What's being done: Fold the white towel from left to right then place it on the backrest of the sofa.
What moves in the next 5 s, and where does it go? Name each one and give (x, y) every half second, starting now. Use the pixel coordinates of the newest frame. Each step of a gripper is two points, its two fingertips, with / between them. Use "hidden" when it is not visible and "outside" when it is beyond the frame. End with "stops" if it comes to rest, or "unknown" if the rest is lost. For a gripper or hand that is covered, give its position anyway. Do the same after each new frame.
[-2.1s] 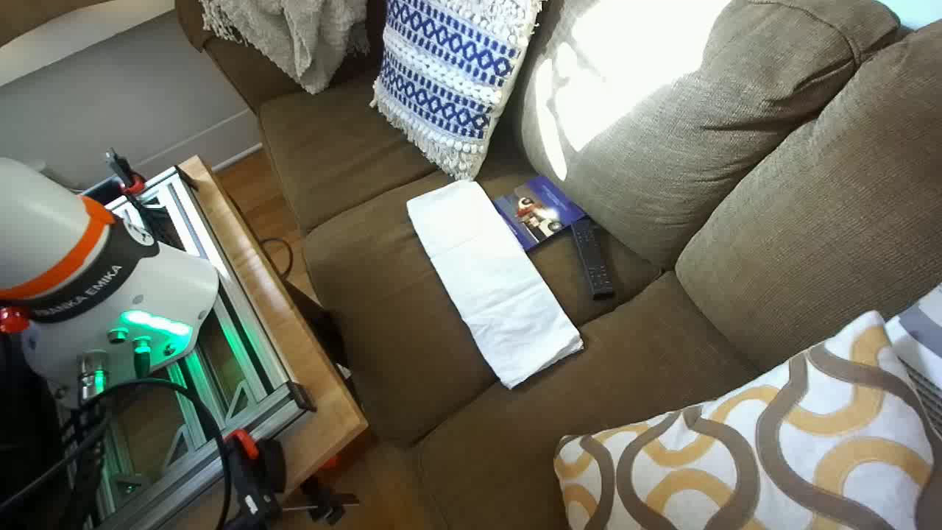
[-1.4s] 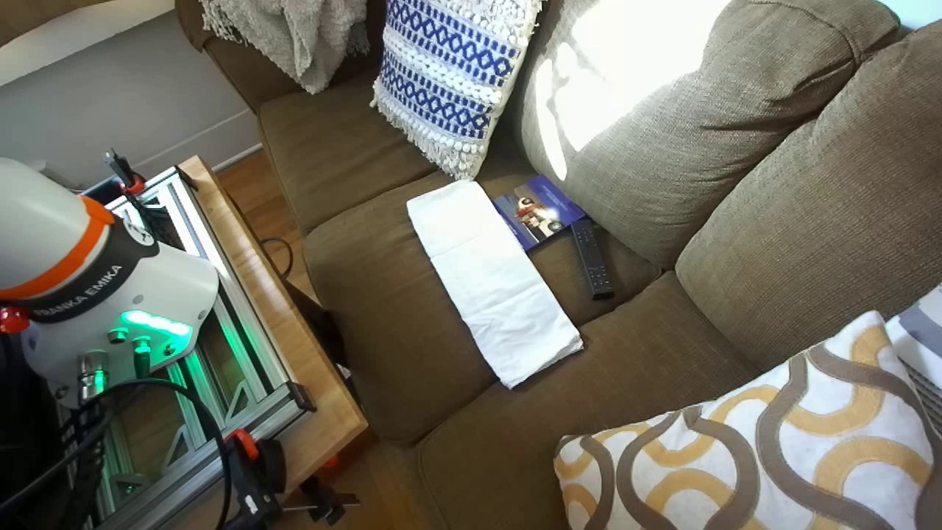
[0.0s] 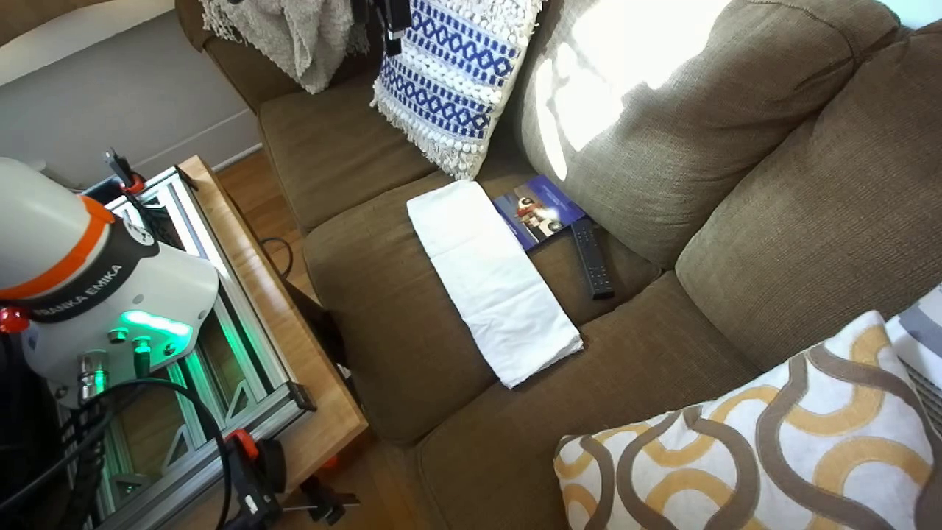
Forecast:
gripper: (396, 53)/(365, 24) (404, 104)/(380, 75) (408, 104)/(385, 75) (392, 130)/(372, 107) (413, 156)/(394, 136) (431, 160)/(411, 141) (435, 166)/(416, 148) (437, 184)/(419, 167) (440, 195)/(421, 179) (440, 201)/(428, 190) (439, 202)/(437, 201)

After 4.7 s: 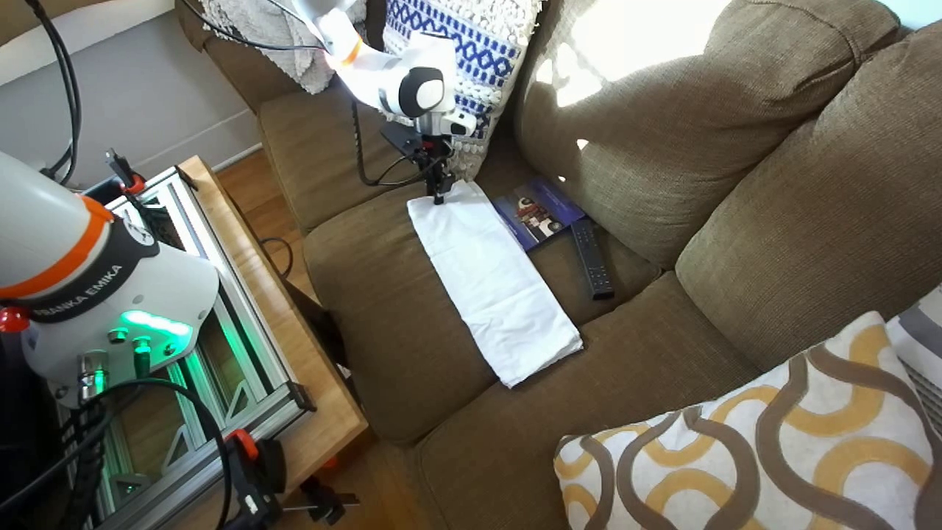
gripper: (440, 203)/(432, 196) (439, 201)/(438, 201) (438, 193)/(437, 192) (451, 204)/(450, 203) (453, 204)/(448, 199) (445, 196)/(428, 182) (450, 208)/(435, 195) (457, 205)/(435, 187) (452, 214)/(439, 204) (456, 216)/(455, 216) (462, 231)/(461, 230)

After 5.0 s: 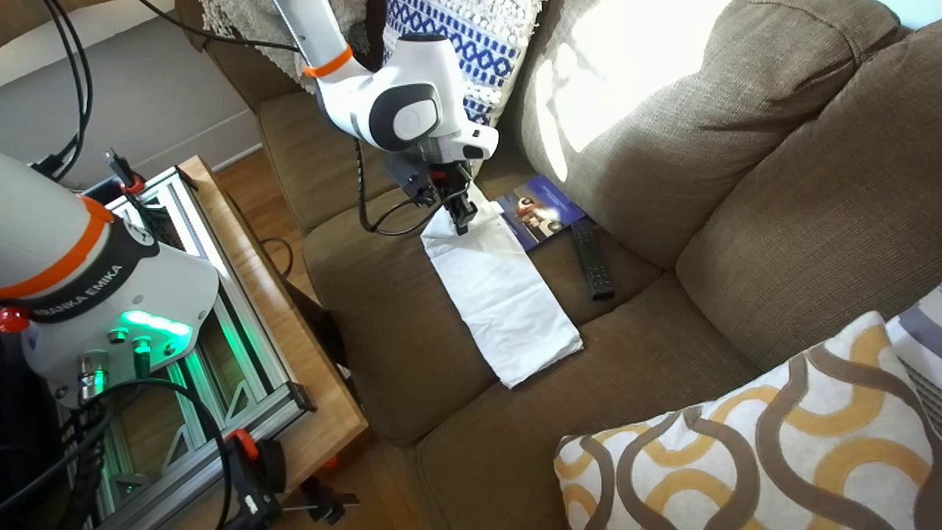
white towel: (497, 289) (499, 291) (502, 298) (507, 306) (512, 316) (517, 325) (519, 331) stops
gripper: (462, 231)/(461, 230) (460, 251)/(459, 250) (467, 262)/(466, 260) (471, 314)/(470, 312) (491, 353)/(490, 351) (514, 370)/(513, 368) (536, 383)/(525, 362) (530, 337)/(508, 301) (494, 296)/(478, 265) (487, 290)/(473, 260) (492, 292)/(480, 267)

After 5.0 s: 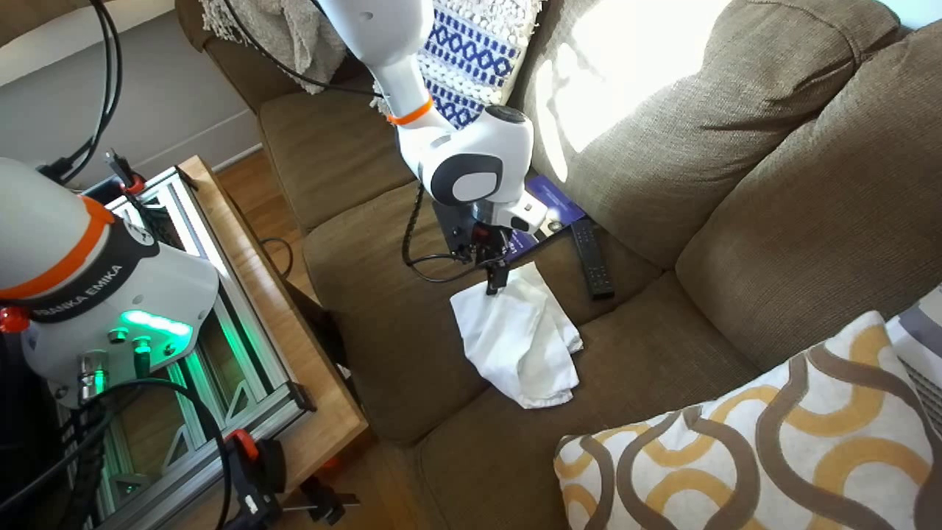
white towel: (520, 334) (520, 333) (520, 333) (520, 333) (520, 333) (523, 332) (525, 309) (526, 282) (534, 260) (548, 240) (564, 207)
gripper: (492, 292)/(480, 267) (491, 287)/(488, 279) (492, 288)/(490, 283) (496, 300)/(486, 281) (492, 295)/(489, 291) (500, 290)/(499, 288) (511, 272)/(510, 270) (511, 246)/(510, 244) (512, 242)/(510, 239) (537, 218)/(536, 215) (557, 175)/(556, 171)

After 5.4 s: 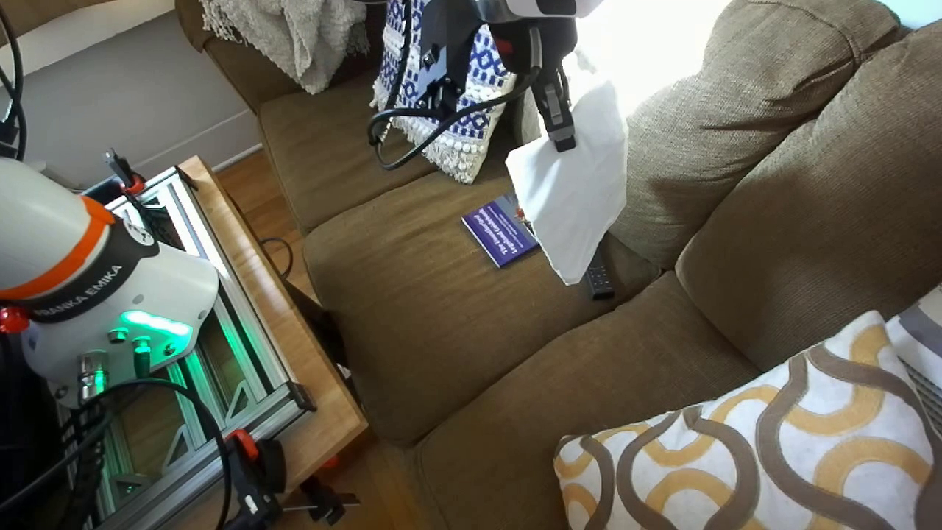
white towel: (573, 178) (570, 181) (587, 142) (608, 92) (646, 49) (690, 24) (735, 12) (788, 8) (787, 8) (737, 13) (717, 12)
gripper: (566, 147)/(565, 144) (564, 148)/(564, 144) (581, 113)/(580, 109) (619, 27)/(619, 23) outside outside outside outside outside outside outside

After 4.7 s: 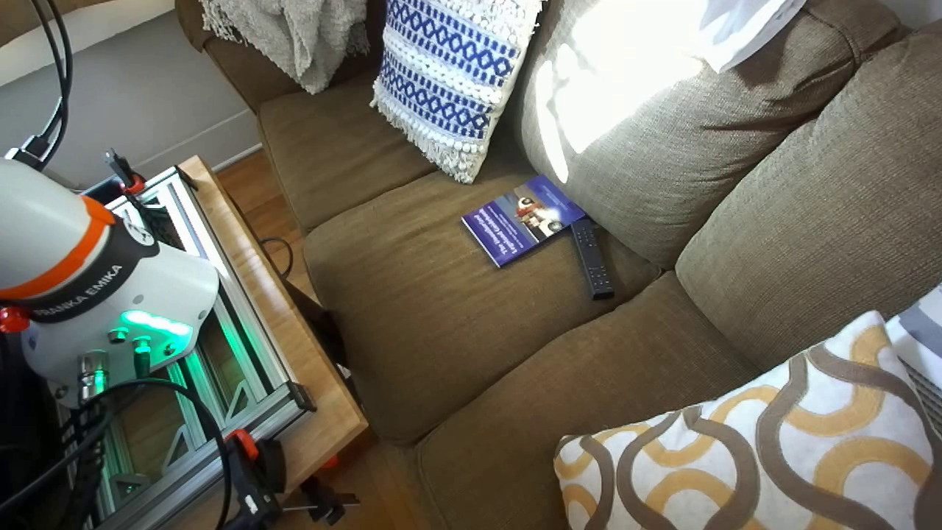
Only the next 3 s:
white towel: (732, 12) (706, 12) (705, 12) (676, 22) (655, 29) stops

